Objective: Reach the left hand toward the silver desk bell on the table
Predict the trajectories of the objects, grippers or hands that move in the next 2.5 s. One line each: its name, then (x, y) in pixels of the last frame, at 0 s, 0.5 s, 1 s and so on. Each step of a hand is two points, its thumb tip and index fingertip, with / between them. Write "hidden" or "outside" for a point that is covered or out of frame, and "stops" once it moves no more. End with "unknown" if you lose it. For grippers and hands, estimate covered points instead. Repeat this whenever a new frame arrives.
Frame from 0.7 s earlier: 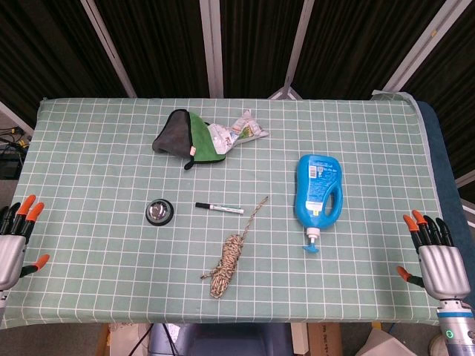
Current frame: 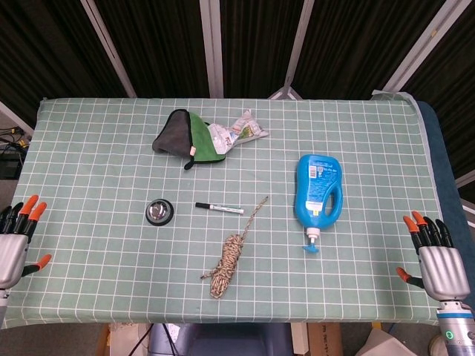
left robot hand: (50, 256)/(45, 203) (65, 243)/(70, 202) (121, 224)/(137, 194) (150, 223)/(165, 197) (150, 226)/(164, 201) (150, 218)/(163, 190)

